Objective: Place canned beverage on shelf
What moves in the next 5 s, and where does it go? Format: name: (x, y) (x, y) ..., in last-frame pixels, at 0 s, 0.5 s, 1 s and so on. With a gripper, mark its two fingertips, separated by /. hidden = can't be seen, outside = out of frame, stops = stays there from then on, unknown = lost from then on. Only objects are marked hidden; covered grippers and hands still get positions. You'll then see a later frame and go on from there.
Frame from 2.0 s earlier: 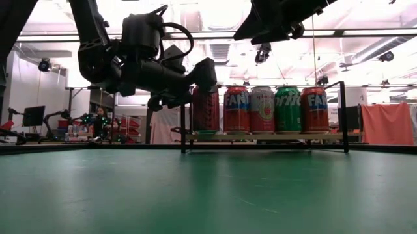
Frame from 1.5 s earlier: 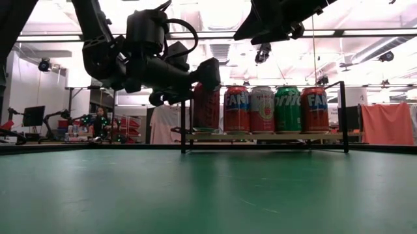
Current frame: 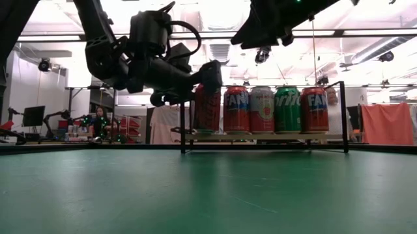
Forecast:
robot's left gripper: (195, 95)/(215, 89) (195, 95)/(215, 89) (196, 95)/(215, 89) (195, 95)/(216, 89) (195, 87)/(218, 80) (190, 77)/(213, 73) (189, 80)/(212, 80) stops
robot's right gripper: (233, 43)/(241, 47) (221, 57)/(221, 57) (209, 80)/(209, 80) (209, 83)/(209, 83) (209, 83)/(209, 83) (209, 84)/(209, 84) (209, 83)/(209, 83) (210, 73)/(210, 73) (237, 81)/(237, 81) (225, 94)/(225, 94) (218, 102)/(218, 102)

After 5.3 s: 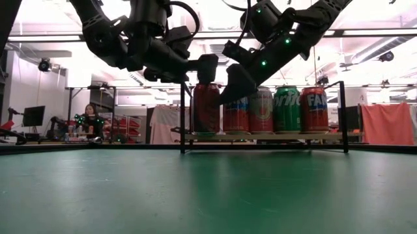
robot's left gripper: (188, 79)/(211, 80) (189, 79)/(211, 80) (189, 79)/(211, 80) (188, 79)/(212, 80) (188, 79)/(213, 79) (187, 77)/(212, 77) (185, 65)/(209, 64) (194, 43)/(208, 34) (184, 73)/(192, 71) (188, 73)/(196, 67) (191, 77)/(199, 71)
robot's right gripper: (216, 102)/(216, 102) (213, 97)/(213, 97) (213, 96)/(213, 96) (210, 93)/(210, 93) (211, 93)/(211, 93) (210, 91)/(210, 91) (210, 91)/(210, 91) (210, 90)/(210, 90) (208, 86)/(208, 86) (212, 53)/(212, 53) (214, 34)/(214, 34)

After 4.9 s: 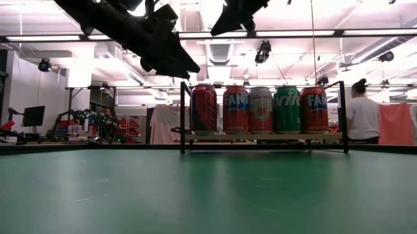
robot's left gripper: (188, 77)/(196, 71) (201, 91)/(205, 90) (206, 97)/(206, 97) (204, 97)/(204, 97) (201, 79)/(201, 79) (180, 42)/(180, 42) (170, 35)/(170, 35) (164, 35)/(164, 35) (164, 42)/(164, 42) (163, 45)/(163, 45) (163, 45)/(163, 45)
robot's right gripper: (213, 34)/(213, 34) (221, 42)/(221, 42) (229, 50)/(229, 50) (229, 50)/(229, 50) (230, 52)/(230, 52) (217, 61)/(217, 61) (210, 74)/(210, 74) (239, 86)/(239, 86) (233, 90)/(233, 90) (230, 94)/(231, 94) (228, 93)/(228, 93)

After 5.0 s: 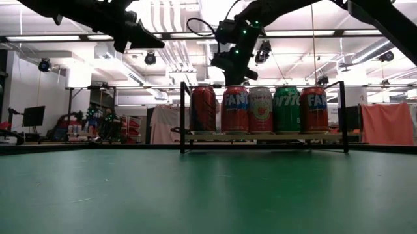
robot's right gripper: (228, 93)/(228, 93) (230, 83)/(230, 83) (230, 86)/(230, 86) (230, 92)/(230, 92) (229, 91)/(229, 91) (229, 86)/(229, 86) (230, 96)/(230, 96) (229, 94)/(229, 94) (237, 92)/(237, 92) (233, 91)/(233, 91) (234, 80)/(234, 80)

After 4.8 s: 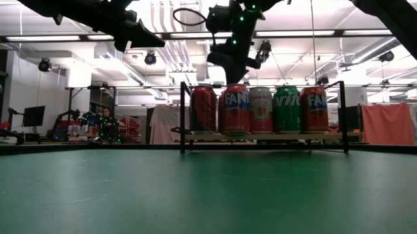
robot's right gripper: (231, 89)/(231, 89) (243, 66)/(243, 66) (248, 84)/(248, 84) (241, 88)/(241, 88) (243, 73)/(243, 73) (253, 73)/(253, 73) (253, 87)/(253, 87) (257, 91)/(257, 91) (256, 94)/(256, 94) (254, 93)/(254, 93) (251, 85)/(251, 85)

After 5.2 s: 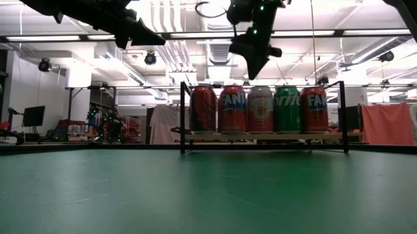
robot's left gripper: (164, 42)/(164, 42) (156, 41)/(156, 41) (120, 29)/(120, 29) (99, 26)/(99, 26) (105, 44)/(105, 44) (108, 47)/(108, 47) (108, 49)/(108, 49) (110, 52)/(110, 52) (108, 64)/(108, 64) (109, 70)/(109, 70) (110, 80)/(110, 80)
robot's right gripper: (252, 78)/(252, 78) (227, 47)/(227, 47) (236, 40)/(236, 40) (258, 52)/(258, 52) (273, 67)/(273, 67) (295, 49)/(295, 49) (316, 51)/(316, 51) (321, 67)/(321, 67) (322, 72)/(322, 72) stops

